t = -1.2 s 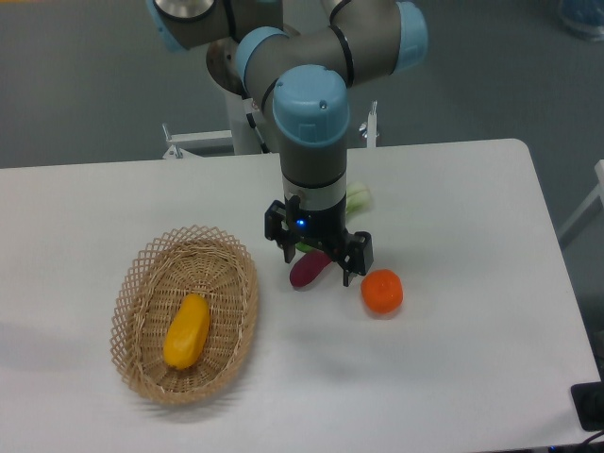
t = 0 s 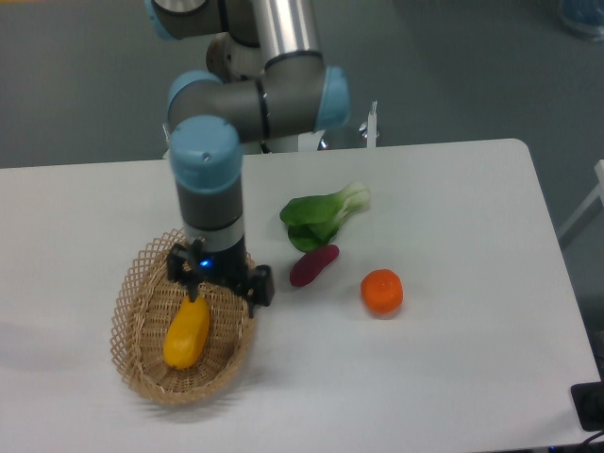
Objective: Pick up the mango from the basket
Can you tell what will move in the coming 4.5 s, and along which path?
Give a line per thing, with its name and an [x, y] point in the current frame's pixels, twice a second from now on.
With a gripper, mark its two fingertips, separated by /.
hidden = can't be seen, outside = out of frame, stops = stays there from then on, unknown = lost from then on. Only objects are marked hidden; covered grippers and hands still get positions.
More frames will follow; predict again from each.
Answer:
yellow mango: [187, 330] [187, 330] [187, 330] [187, 330] [187, 331] [186, 332] [196, 331] [254, 319] [348, 293] [416, 265]
gripper: [246, 311]/[192, 296] [219, 338]/[167, 326] [207, 347]/[158, 333] [204, 348]/[155, 334] [205, 349]/[162, 337] [199, 349]/[169, 340] [196, 350]/[168, 341] [272, 331]/[240, 324] [367, 307]/[334, 299] [449, 271]/[417, 259]

